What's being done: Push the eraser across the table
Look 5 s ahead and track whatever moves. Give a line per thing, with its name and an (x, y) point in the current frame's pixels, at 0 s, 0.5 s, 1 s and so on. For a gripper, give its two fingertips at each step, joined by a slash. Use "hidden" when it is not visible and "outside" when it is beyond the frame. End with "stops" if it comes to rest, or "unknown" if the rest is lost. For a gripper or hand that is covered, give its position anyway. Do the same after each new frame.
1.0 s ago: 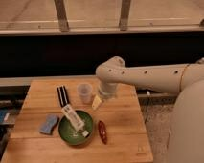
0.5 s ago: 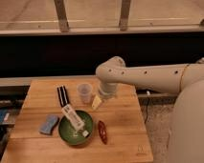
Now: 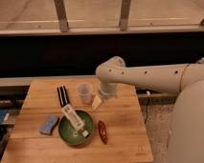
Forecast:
robot's right gripper: (95, 109)/(112, 97) (95, 109)/(112, 97) (99, 107)/(109, 100) (103, 103)/(104, 102) (93, 99)/(94, 98) (82, 95)/(83, 94) (72, 93)/(73, 92) (68, 93)/(69, 92) (68, 93)/(68, 92) (63, 92)/(64, 91) (67, 91)/(68, 90)

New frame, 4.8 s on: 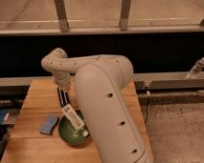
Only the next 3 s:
black eraser with white stripes: (63, 97) (63, 97) (63, 97) (63, 97) (53, 101) (43, 101) (39, 101)
robot's right gripper: (65, 91)/(66, 90) (67, 92)/(68, 91) (67, 93)/(68, 92) (67, 95)/(68, 94) (60, 99)/(60, 98) (48, 101)/(49, 100) (41, 96)/(42, 95)

